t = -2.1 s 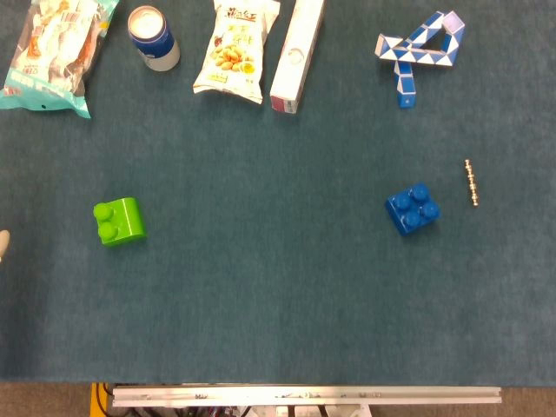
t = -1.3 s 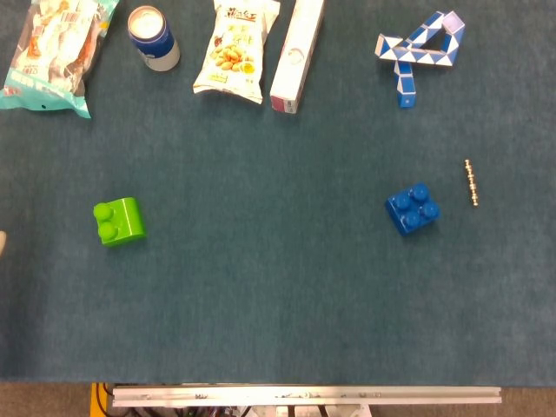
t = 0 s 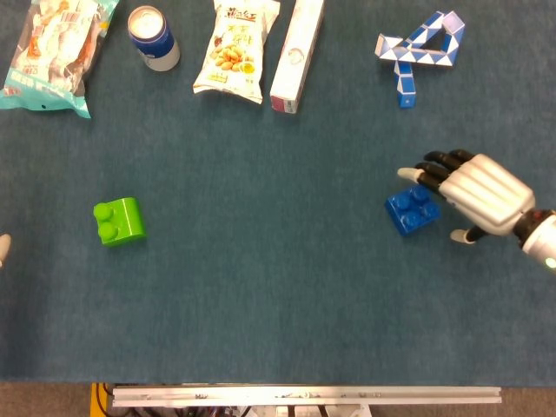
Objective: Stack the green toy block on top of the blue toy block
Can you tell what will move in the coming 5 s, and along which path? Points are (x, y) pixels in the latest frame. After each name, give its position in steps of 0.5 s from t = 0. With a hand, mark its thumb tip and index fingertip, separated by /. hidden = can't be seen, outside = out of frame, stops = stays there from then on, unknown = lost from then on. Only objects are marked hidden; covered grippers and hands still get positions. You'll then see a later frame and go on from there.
blue toy block: (413, 209) (413, 209) (413, 209) (394, 204) (328, 199) (288, 189) (263, 185) (253, 193) (248, 199) (248, 199) (242, 221)
right robot hand: (453, 235)/(400, 172) (440, 232)/(386, 173) (427, 229)/(382, 182) (407, 222)/(374, 182) (344, 215)/(307, 178) (308, 201)/(267, 166) (284, 198)/(239, 167) (277, 203)/(224, 169) (285, 205)/(223, 163) (301, 214)/(242, 169) (284, 243)/(218, 200)

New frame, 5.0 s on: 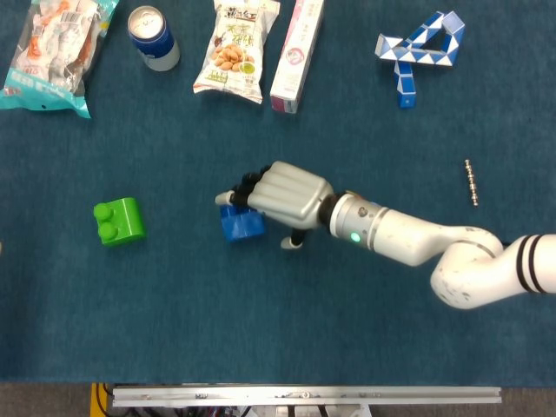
blue toy block: (242, 221) (251, 244) (251, 244) (251, 244) (250, 242) (244, 232) (244, 231) (244, 229) (248, 214) (253, 195) (251, 189)
left robot hand: outside (1, 247)/(0, 181) outside outside outside outside outside outside outside outside (17, 242)/(15, 171)
right robot hand: (284, 243)/(218, 200) (288, 255)/(217, 213) (295, 258)/(221, 217) (283, 261)/(212, 218) (271, 258)/(206, 214) (269, 238)/(220, 201) (268, 238)/(219, 204) (269, 235)/(222, 203) (272, 220)/(229, 186) (275, 204)/(237, 166) (310, 176)/(255, 117)

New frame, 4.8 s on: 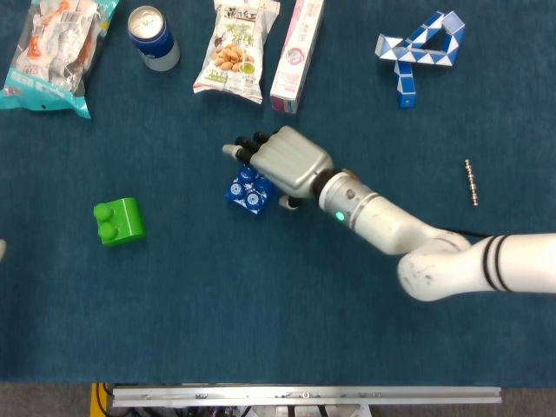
green toy block: (120, 222) (120, 222) (120, 222) (120, 222) (120, 222) (120, 221) (125, 212) (124, 205) (113, 211) (107, 215) (103, 217)
left robot hand: (2, 244)/(0, 174) (41, 238)/(38, 167) (83, 249)/(90, 169) (98, 252)/(103, 174) (107, 250)/(108, 177) (112, 248)/(112, 183) (119, 239)/(114, 184) (119, 232)/(112, 179) (108, 239)/(102, 185) (101, 244)/(96, 189) (98, 246)/(93, 191)
right robot hand: (282, 201)/(225, 149) (353, 140)/(301, 70) (453, 106)/(409, 23) (489, 109)/(452, 23) (501, 111)/(468, 23) (509, 110)/(476, 21) (512, 113)/(479, 25) (480, 136)/(440, 56) (404, 177)/(351, 113) (343, 206)/(284, 152) (317, 218)/(259, 168)

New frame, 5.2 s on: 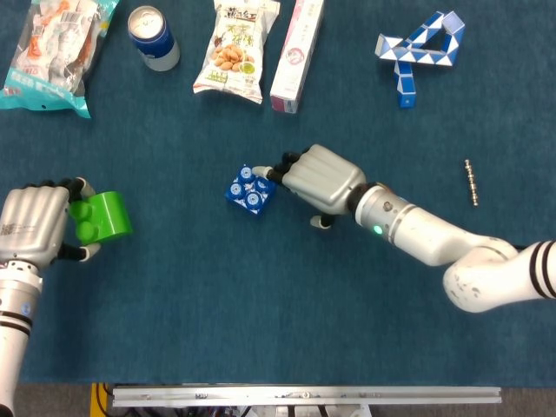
blue toy block: (251, 189) (251, 189) (245, 199) stops
green toy block: (101, 218) (104, 220) (102, 220) (107, 215) (137, 204) (159, 195) (179, 190) (202, 187) (220, 191) (235, 196) (245, 196)
left robot hand: (96, 247)/(91, 192) (99, 248)/(95, 195) (97, 248)/(92, 194) (102, 243)/(96, 189) (134, 232)/(128, 179) (155, 224)/(148, 171) (175, 218)/(168, 166) (198, 216)/(189, 163) (216, 220)/(207, 166) (231, 224)/(222, 171) (241, 223)/(231, 171)
right robot hand: (314, 221)/(255, 171) (323, 221)/(266, 170) (320, 234)/(261, 183) (323, 227)/(262, 174) (370, 157)/(316, 90) (399, 130)/(350, 56) (419, 119)/(374, 40) (430, 113)/(387, 34) (437, 111)/(395, 32) (445, 109)/(404, 30) (447, 109)/(406, 30)

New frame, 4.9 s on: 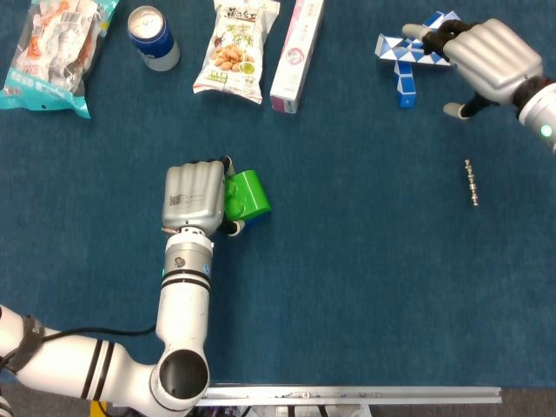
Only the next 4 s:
left robot hand: (242, 223)/(231, 171) (241, 222)/(228, 170) (244, 225)/(232, 174) (243, 222)/(233, 172) (239, 219)/(230, 169) (240, 214)/(232, 154) (244, 203)/(235, 117) (197, 162)/(189, 81) (113, 137)/(104, 73)
right robot hand: (447, 109)/(406, 30) (447, 110)/(405, 31) (449, 111)/(408, 32) (455, 110)/(415, 30) (459, 108)/(419, 27) (467, 103)/(430, 21) (485, 96)/(452, 10) (529, 91)/(504, 0) outside

